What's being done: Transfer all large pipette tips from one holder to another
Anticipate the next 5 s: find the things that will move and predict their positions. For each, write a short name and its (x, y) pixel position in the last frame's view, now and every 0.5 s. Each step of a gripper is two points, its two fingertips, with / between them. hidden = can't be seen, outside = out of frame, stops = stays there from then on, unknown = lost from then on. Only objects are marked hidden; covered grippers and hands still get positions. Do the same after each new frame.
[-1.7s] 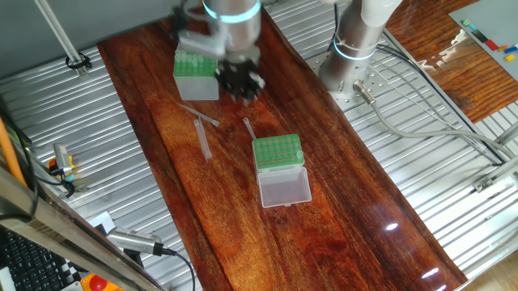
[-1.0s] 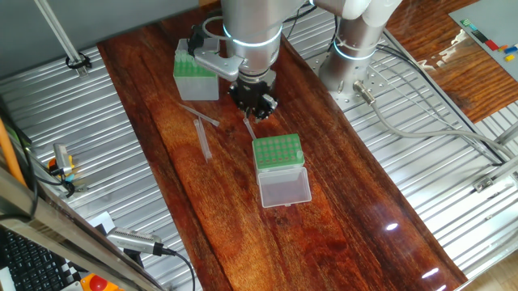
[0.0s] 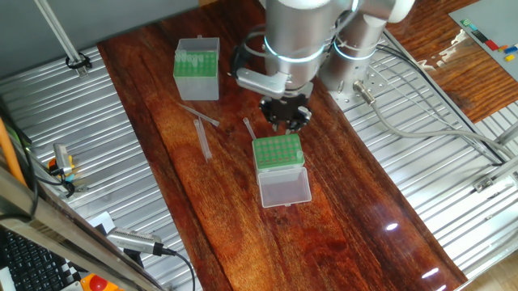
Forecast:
clear large pipette tip: (296, 165) (296, 165) (296, 165) (296, 165) (296, 165) (296, 165) (296, 165) (297, 164) (297, 164) (298, 156) (303, 145)
gripper: (286, 130)/(279, 128) (294, 137)/(286, 135) (297, 146)/(289, 144) (298, 145)/(291, 143) (309, 151)/(302, 148) (307, 151)/(300, 149) (310, 154)/(296, 150) (309, 156)/(295, 152) (303, 154)/(300, 153) (303, 147)/(300, 146) (310, 133)/(306, 131)

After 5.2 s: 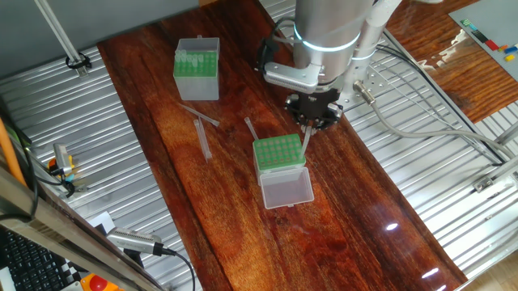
clear large pipette tip: (306, 141) (306, 136) (306, 132) (295, 126) (275, 111) (264, 110) (239, 95) (232, 93) (219, 76) (200, 50) (204, 62)
gripper: (311, 129)/(307, 128) (311, 121)/(307, 120) (312, 119)/(308, 118) (301, 114)/(298, 113) (267, 94)/(264, 93) (267, 98)/(263, 97) (237, 77)/(233, 77) (235, 80)/(231, 79) (215, 60)/(212, 59) (198, 36)/(194, 35) (190, 29)/(187, 28)

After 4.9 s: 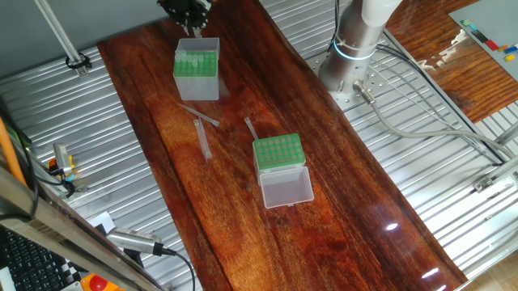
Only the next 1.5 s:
clear large pipette tip: (200, 48) (223, 121) stops
gripper: (195, 32)/(188, 31) (182, 25)/(182, 25) stops

